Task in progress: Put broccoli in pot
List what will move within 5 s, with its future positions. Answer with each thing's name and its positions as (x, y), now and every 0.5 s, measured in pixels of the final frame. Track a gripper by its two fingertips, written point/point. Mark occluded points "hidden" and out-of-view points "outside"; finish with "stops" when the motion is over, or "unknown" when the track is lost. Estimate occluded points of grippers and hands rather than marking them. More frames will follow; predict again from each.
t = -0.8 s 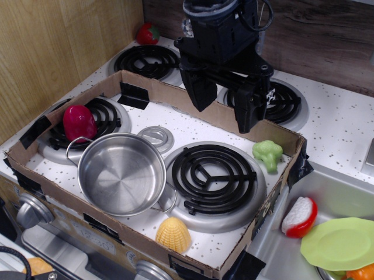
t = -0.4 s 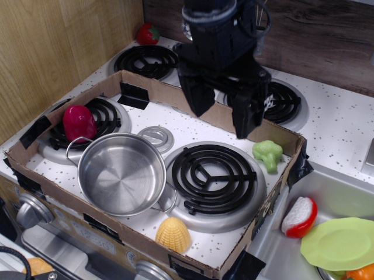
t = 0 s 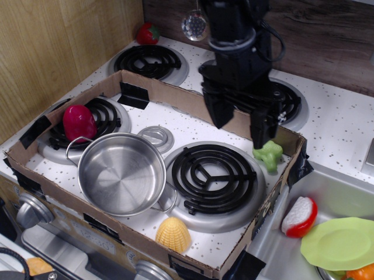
green toy broccoli: (268, 154) (268, 154) (268, 154) (268, 154) (268, 155) (262, 153) (238, 147) (205, 143) (156, 146) (129, 149) (125, 173)
black robot gripper: (219, 127)/(258, 148) (225, 125)/(262, 144) (238, 133)/(277, 151) (242, 146)/(283, 162) (250, 153)/(283, 166) (246, 152)/(276, 165) (223, 145)/(253, 159) (191, 141)/(221, 156) (142, 145)/(172, 159) (116, 142)/(146, 157) (111, 140)/(142, 156)

